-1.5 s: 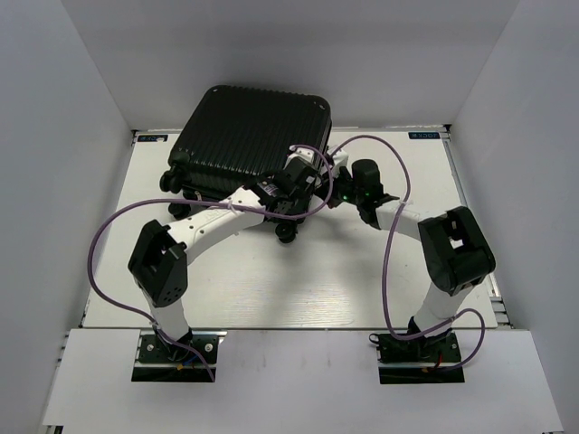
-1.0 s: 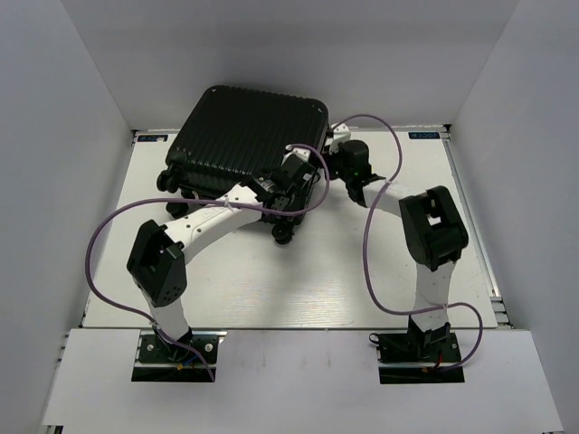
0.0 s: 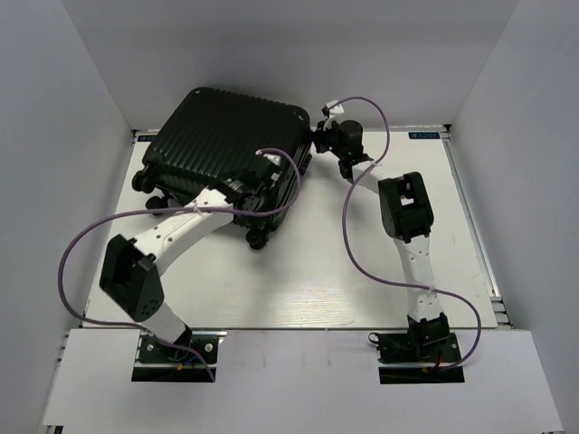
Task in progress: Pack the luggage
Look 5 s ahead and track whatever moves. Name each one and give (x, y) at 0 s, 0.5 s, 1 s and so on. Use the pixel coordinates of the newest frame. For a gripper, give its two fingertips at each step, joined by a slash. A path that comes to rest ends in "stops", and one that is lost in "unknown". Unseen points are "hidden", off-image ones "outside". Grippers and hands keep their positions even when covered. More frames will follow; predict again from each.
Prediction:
black ribbed hard-shell suitcase: (226, 158) (220, 169) (215, 179) (212, 178) (217, 163) (242, 154) (260, 150) (268, 149) (273, 148) (286, 151) (284, 151)
robot's left gripper: (253, 215)/(269, 218) (215, 249)/(241, 255) (143, 244)/(160, 231) (139, 234)/(143, 228) (133, 185)/(146, 170) (175, 145)/(190, 136) (198, 151)/(213, 148) (202, 155)/(217, 153) (206, 159)/(220, 155) (216, 172)/(230, 165) (213, 153)/(228, 140)
robot's right gripper: (312, 133)/(312, 133) (292, 155)/(292, 155) (292, 160)/(292, 160) (289, 162)/(289, 162) (286, 166)/(286, 166) (302, 180)/(302, 180) (320, 191)/(320, 191) (336, 172)/(336, 172) (327, 134)/(327, 134) (327, 117)/(327, 117) (336, 128)/(336, 128)

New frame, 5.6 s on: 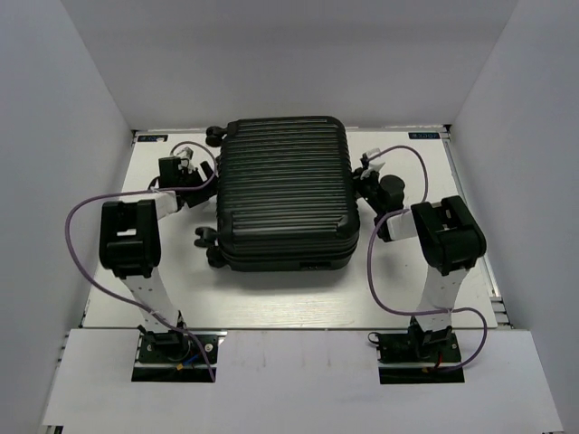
black ribbed hard-shell suitcase: (284, 194) (278, 210) (279, 195) (273, 198) (274, 192) (276, 186) (276, 185) (276, 185) (276, 185) (278, 185) (281, 186)
robot's left gripper: (212, 197)/(229, 188) (205, 209)/(225, 203) (202, 200)/(222, 192) (194, 185)/(215, 176) (198, 171)/(217, 160) (205, 163)/(222, 151) (160, 188)/(179, 170) (176, 247)/(189, 217) (197, 239)/(212, 211) (198, 232)/(208, 213) (198, 240)/(212, 212)
robot's right gripper: (343, 173)/(343, 173) (344, 188)/(344, 188) (338, 167)/(338, 167) (341, 185)/(341, 185) (346, 169)/(346, 169) (340, 151)/(340, 151) (340, 152)/(340, 152) (343, 157)/(343, 157) (344, 162)/(344, 162) (346, 168)/(346, 168) (349, 169)/(349, 169)

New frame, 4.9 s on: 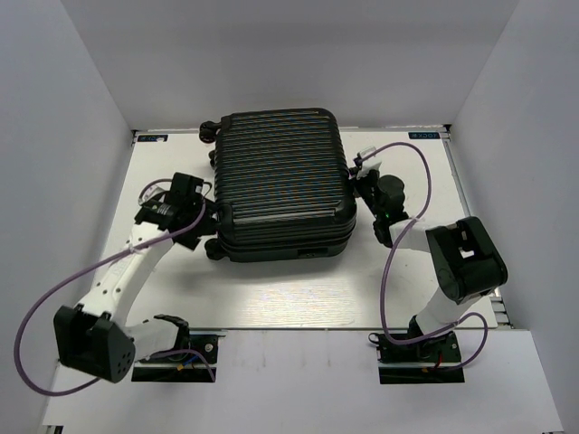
black ribbed hard-shell suitcase: (281, 186) (281, 186) (280, 183) (280, 182) (278, 171) (280, 167) (279, 166) (279, 165) stops
robot's left gripper: (199, 238)/(213, 213) (206, 246)/(218, 216) (212, 239)/(216, 213) (210, 231)/(212, 211) (201, 215)/(210, 195) (195, 201)/(206, 182) (179, 182)/(196, 167) (176, 168)/(194, 160) (178, 163)/(192, 157) (185, 160)/(187, 159) (178, 175)/(178, 175)
robot's right gripper: (349, 168)/(349, 168) (352, 170)/(352, 170) (353, 173)/(353, 173) (353, 178)/(353, 178) (355, 166)/(355, 166) (361, 157)/(361, 157) (350, 184)/(357, 178) (346, 170)/(355, 164) (348, 169)/(348, 169) (349, 162)/(349, 162) (378, 142)/(378, 142)

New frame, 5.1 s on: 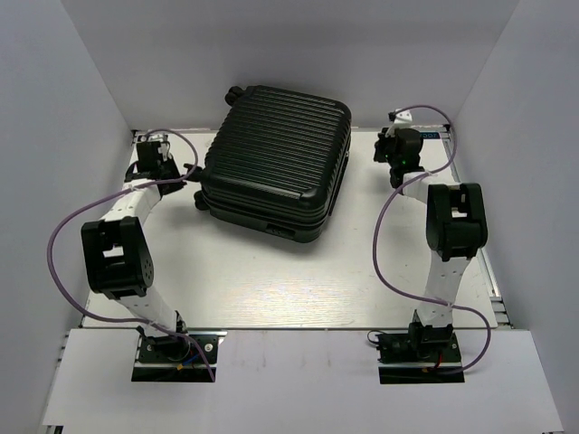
black ribbed hard-shell suitcase: (275, 163) (275, 163) (275, 163) (275, 163) (275, 163) (275, 162) (274, 160) (272, 161) (274, 172) (272, 188) (269, 201)
robot's left gripper: (180, 184)/(180, 184) (180, 193)/(180, 193) (156, 179)/(183, 169) (181, 181)/(205, 169) (195, 165)/(195, 165) (201, 169)/(201, 169) (202, 171)/(205, 170) (211, 153)/(225, 141) (232, 145)/(242, 138) (246, 144)/(249, 138) (249, 164)/(248, 148)
robot's right gripper: (376, 144)/(376, 144) (348, 173)/(355, 169) (346, 156)/(355, 151) (346, 156)/(353, 151) (348, 151)/(348, 151) (351, 135)/(351, 135) (342, 125)/(342, 125) (341, 132)/(341, 132) (344, 157)/(344, 157) (340, 184)/(340, 184) (345, 206)/(345, 206)

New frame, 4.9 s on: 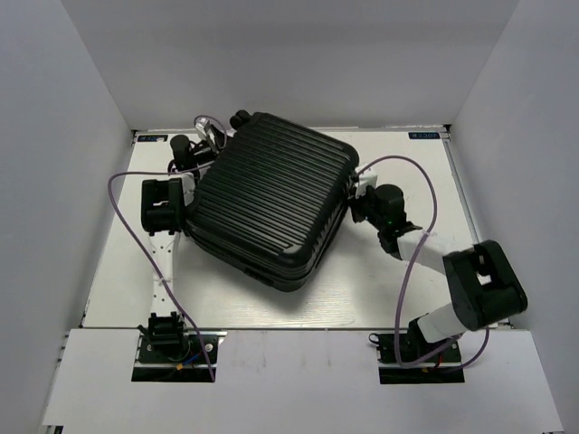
black ribbed hard-shell suitcase: (270, 199) (268, 207) (268, 209) (268, 208) (268, 207) (270, 205) (273, 200) (276, 189) (275, 181) (276, 174) (277, 180)
robot's left gripper: (248, 157)/(247, 143) (224, 159)/(240, 148) (157, 196)/(185, 180) (154, 234)/(170, 208) (156, 224)/(165, 196) (169, 210)/(178, 184) (183, 197)/(190, 183) (188, 170)/(197, 159) (195, 145)/(206, 137) (201, 135)/(211, 128) (211, 127)/(222, 121)
robot's right gripper: (344, 199)/(344, 199) (346, 215)/(346, 215) (345, 221)/(345, 221) (344, 226)/(344, 226) (343, 227)/(343, 227) (343, 227)/(343, 227) (351, 222)/(351, 222) (365, 206)/(365, 206) (361, 193)/(361, 193) (341, 152)/(341, 152) (337, 149)/(337, 149)

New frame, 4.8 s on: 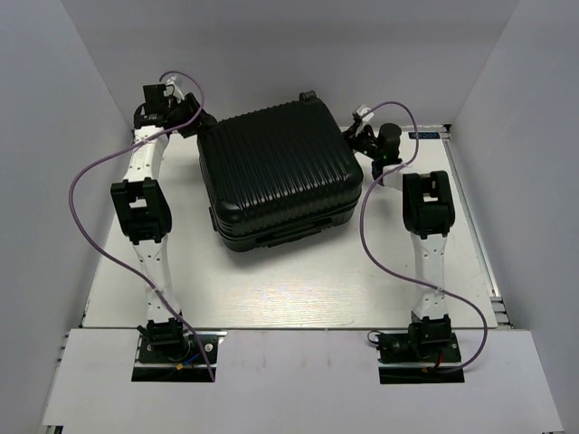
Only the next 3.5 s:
black ribbed hard-shell suitcase: (279, 173) (274, 190) (266, 207) (270, 208) (273, 208) (269, 210) (254, 214) (233, 217)
robot's left gripper: (205, 130)/(216, 124) (229, 124)/(239, 120) (245, 121)/(254, 120) (252, 121)/(261, 121) (251, 120)/(261, 121) (256, 119)/(265, 120) (275, 121)/(275, 121) (259, 138)/(280, 136)
robot's right gripper: (332, 136)/(332, 136) (345, 178)/(345, 178) (342, 214)/(342, 214) (361, 192)/(361, 192) (349, 175)/(349, 175) (333, 182)/(333, 182) (317, 175)/(317, 175) (329, 170)/(348, 164)

